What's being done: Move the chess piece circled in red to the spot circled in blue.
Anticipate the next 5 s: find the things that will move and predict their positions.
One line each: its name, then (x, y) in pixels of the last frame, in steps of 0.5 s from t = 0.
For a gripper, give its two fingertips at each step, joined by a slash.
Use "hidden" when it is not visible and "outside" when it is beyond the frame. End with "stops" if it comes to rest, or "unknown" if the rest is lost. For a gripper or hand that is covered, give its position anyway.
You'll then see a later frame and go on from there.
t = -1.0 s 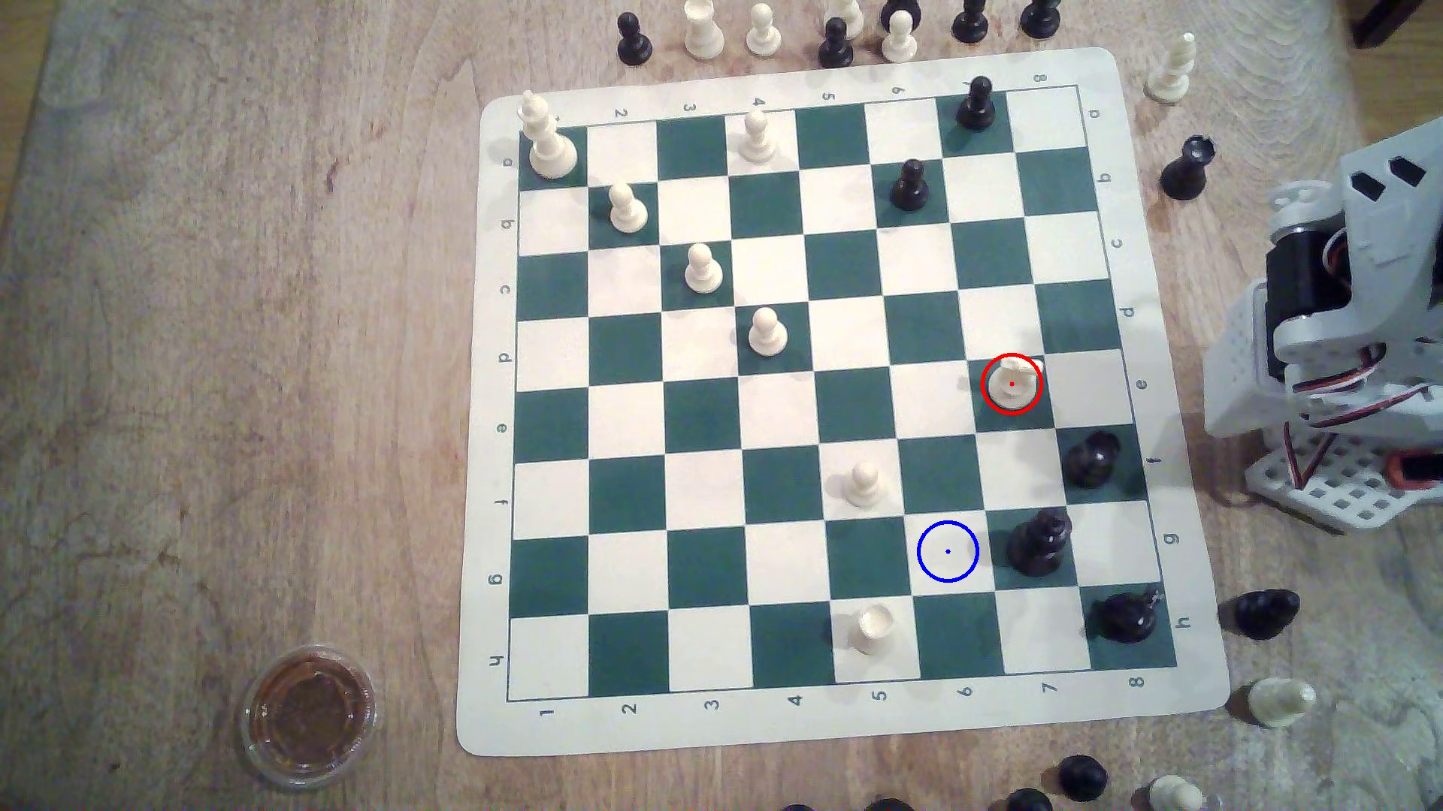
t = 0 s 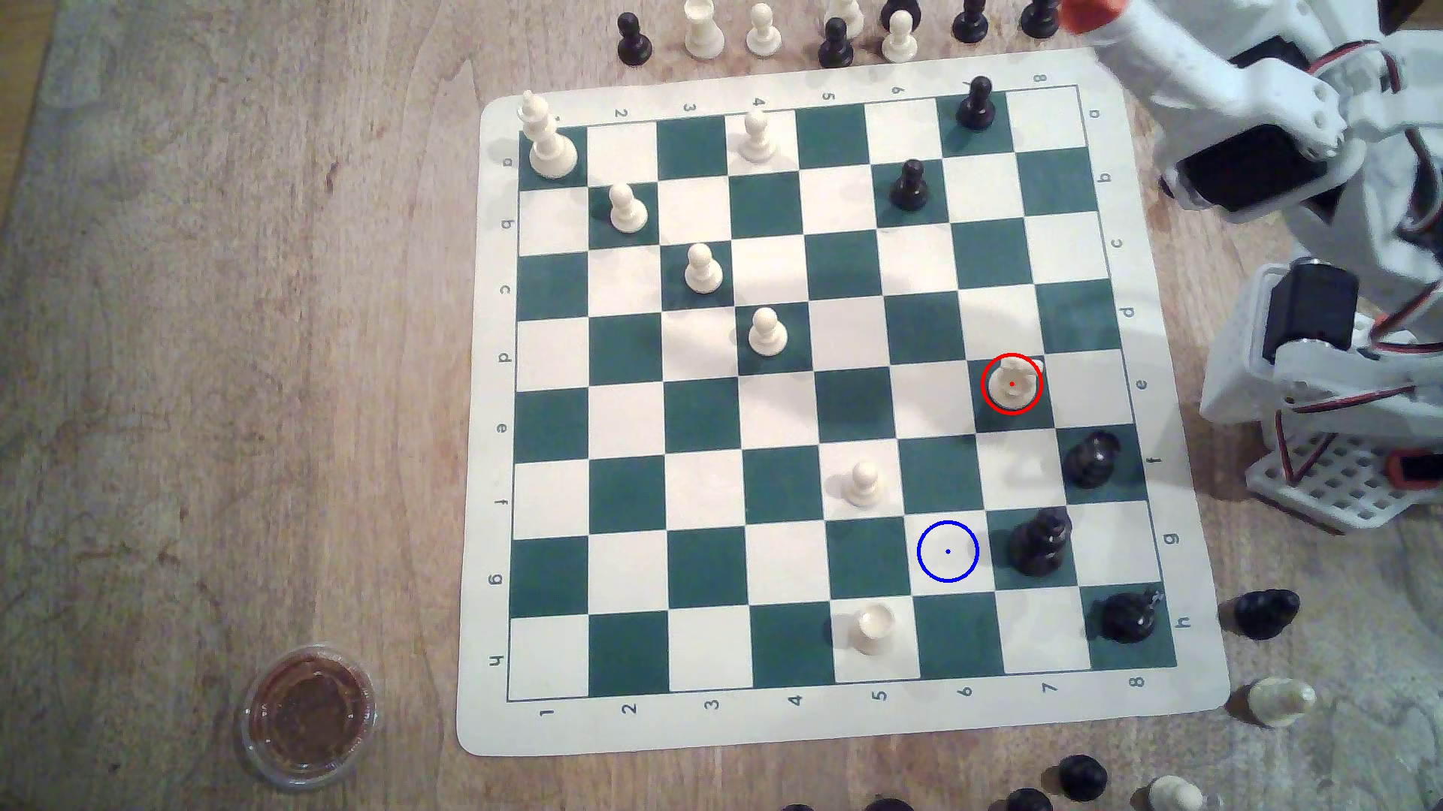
white chess piece: (1012, 383) (1012, 383) (1012, 383) (1012, 383) (1012, 383) (1012, 383) (1012, 383) (1015, 372) (1015, 341) (978, 429) (949, 554)
gripper: outside (962, 194)/(967, 203) (1050, 309)/(1072, 320) (1056, 354)/(1093, 364) (1047, 377)/(1083, 382) (1031, 370)/(1070, 374) (1020, 388)/(1030, 388) (1030, 381)/(1037, 381) (1023, 357)/(1031, 358) (971, 483)/(978, 481) (956, 577)/(963, 574)

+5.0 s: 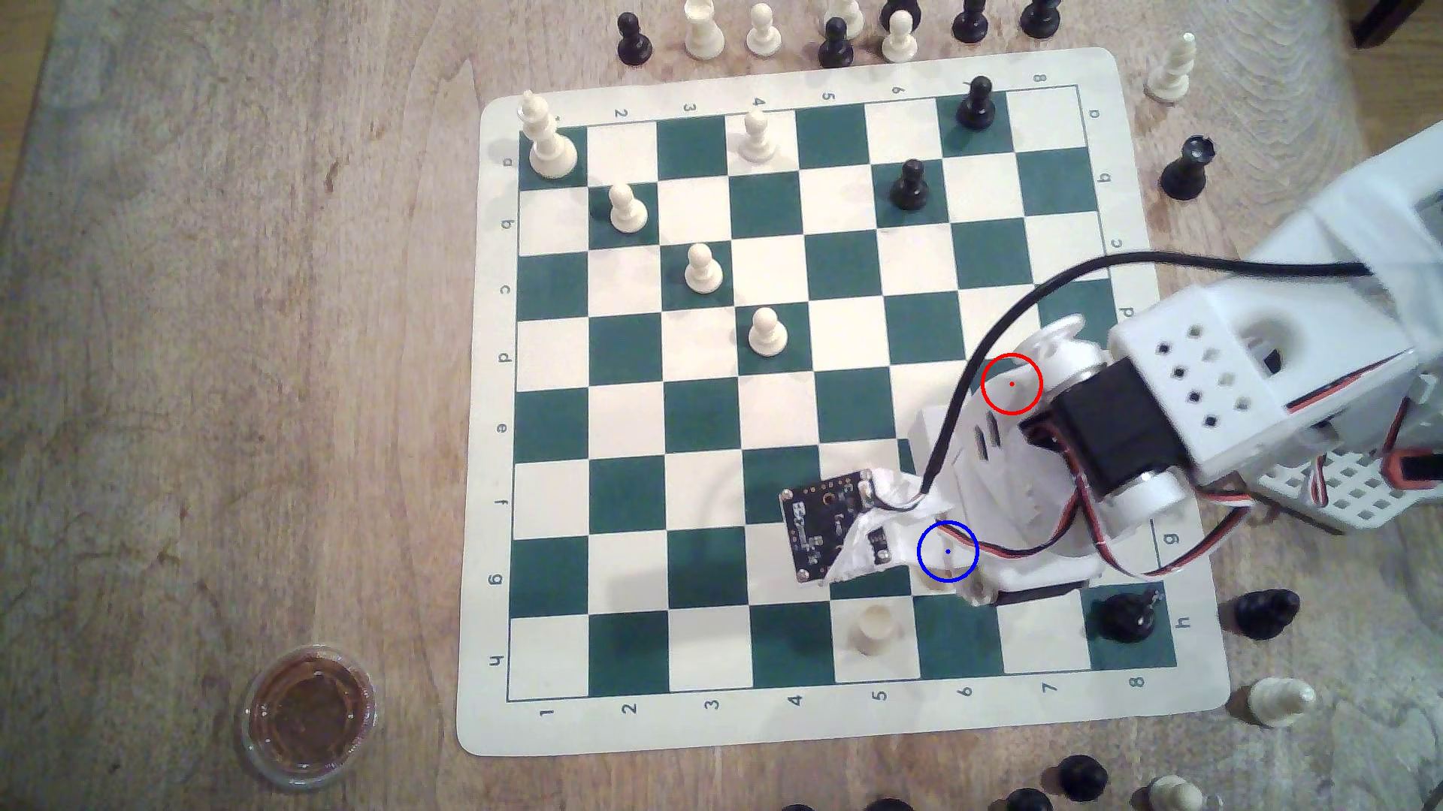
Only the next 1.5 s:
gripper: (956, 577)/(963, 574) (960, 581)/(966, 578) (964, 566)/(971, 563) (962, 552)/(995, 541)

